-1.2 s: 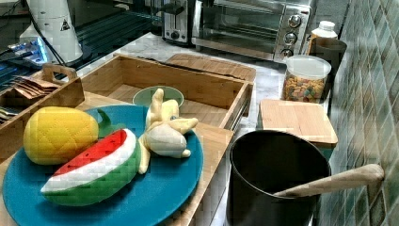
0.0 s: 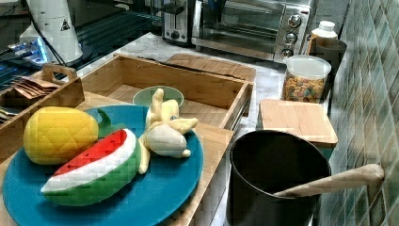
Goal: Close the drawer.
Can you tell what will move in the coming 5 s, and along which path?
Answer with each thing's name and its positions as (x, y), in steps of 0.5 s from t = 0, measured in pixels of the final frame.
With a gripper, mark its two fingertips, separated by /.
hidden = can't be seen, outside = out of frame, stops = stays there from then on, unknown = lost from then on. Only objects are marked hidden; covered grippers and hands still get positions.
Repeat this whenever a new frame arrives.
wooden drawer: (167, 97) (167, 97) (167, 97) (167, 97) (167, 97) (167, 97) (167, 97) (167, 97) (166, 98) (163, 102) (154, 111)
black robot gripper: outside outside (200, 39)/(206, 30) (206, 41)/(210, 36) (208, 47)/(210, 45) (204, 57)/(206, 55) (199, 67)/(202, 65) (196, 70)/(199, 68) (193, 74)/(196, 72) (190, 77)/(193, 75) (179, 84)/(181, 82)

